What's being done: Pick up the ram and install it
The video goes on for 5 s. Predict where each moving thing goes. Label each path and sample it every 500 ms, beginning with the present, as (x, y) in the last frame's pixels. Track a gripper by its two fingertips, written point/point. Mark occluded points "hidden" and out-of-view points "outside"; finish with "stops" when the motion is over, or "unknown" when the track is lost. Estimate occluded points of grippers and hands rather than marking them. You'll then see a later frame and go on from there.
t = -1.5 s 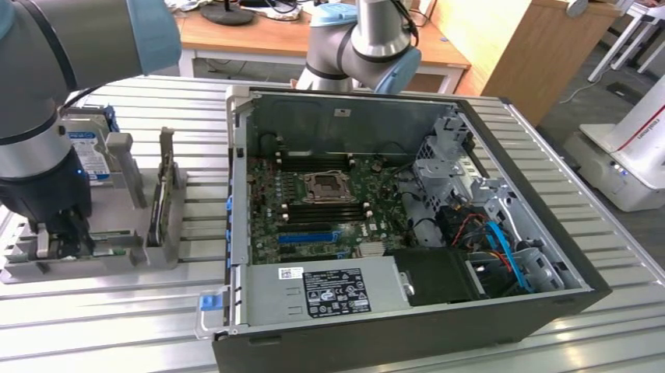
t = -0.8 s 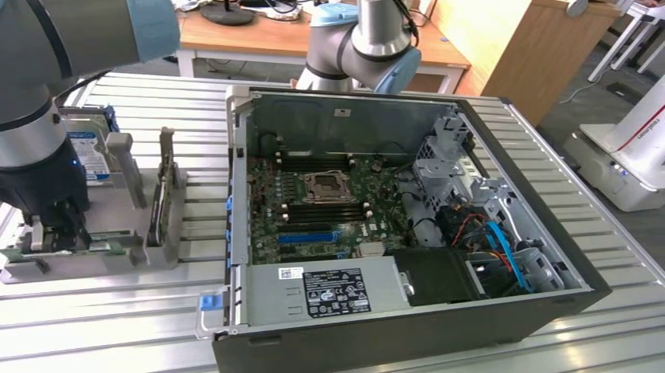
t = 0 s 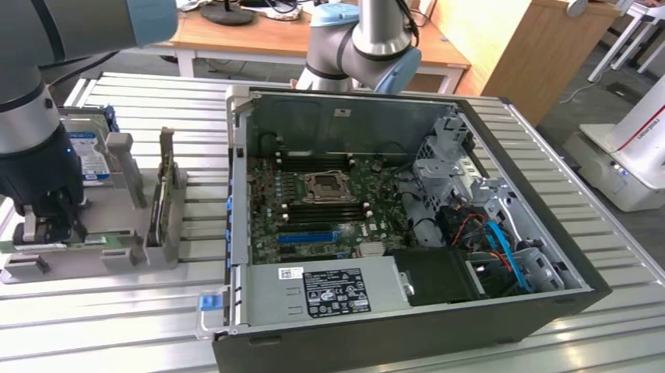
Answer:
green RAM stick: (56, 245) (54, 241) (52, 238) (50, 235) (48, 231) (46, 228) (44, 225) (42, 222) (40, 219) (38, 216) (37, 213)
black robot gripper: (60, 242)/(62, 238) (57, 239)/(60, 235) (55, 235)/(58, 231) (53, 232)/(56, 227) (50, 229)/(53, 224) (48, 225)/(51, 221) (47, 222)/(50, 218) (45, 219)/(49, 215) (44, 217)/(47, 212) (43, 214)/(46, 210) (42, 211)/(45, 207)

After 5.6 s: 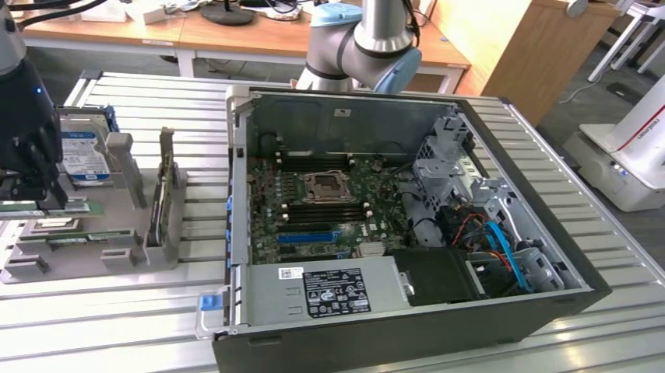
green RAM stick: (35, 210) (33, 207) (32, 204) (29, 201) (27, 198) (25, 194) (24, 191) (22, 188) (21, 184) (19, 181) (17, 178)
black robot gripper: (40, 208)/(44, 204) (39, 205)/(42, 201) (38, 202)/(41, 198) (36, 199)/(39, 194) (34, 195)/(37, 191) (32, 191)/(35, 187) (30, 188)/(33, 184) (29, 185)/(32, 180) (28, 181)/(31, 177) (26, 178)/(29, 174) (25, 174)/(28, 170)

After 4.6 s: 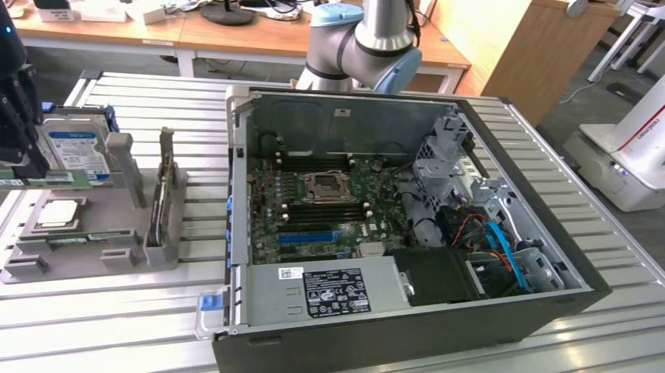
green RAM stick: (19, 180) (17, 177) (15, 173) (13, 170) (11, 167) (10, 163) (8, 159) (7, 155) (5, 151) (4, 147) (2, 142)
black robot gripper: (26, 177)/(29, 173) (24, 174)/(27, 170) (22, 170)/(26, 166) (21, 167)/(24, 163) (19, 163)/(22, 159) (17, 159)/(20, 155) (15, 155)/(18, 151) (13, 151)/(16, 147) (11, 147)/(14, 142) (9, 142)/(12, 138) (6, 137)/(10, 133)

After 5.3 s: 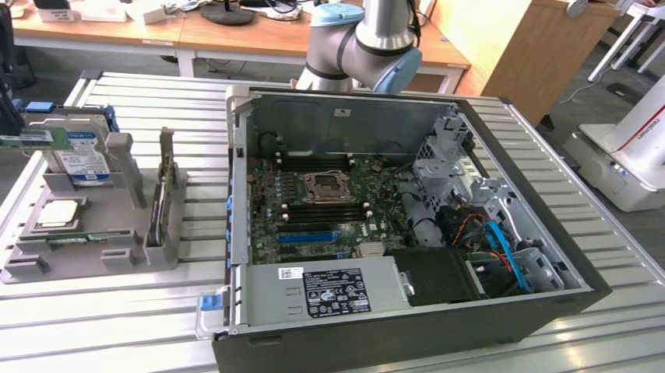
green RAM stick: (1, 140) (2, 139) (3, 138) (7, 138) (12, 138) (16, 138) (22, 138) (28, 138) (35, 139) (42, 139) (51, 139)
black robot gripper: (5, 135)/(8, 131) (7, 134)/(10, 130) (9, 133)/(12, 128) (15, 133)/(18, 128) (20, 133)/(23, 128) (26, 133)/(29, 128) (33, 133)/(36, 128) (42, 133)/(45, 128) (50, 133)/(53, 128) (59, 134)/(62, 129) (68, 135)/(71, 129)

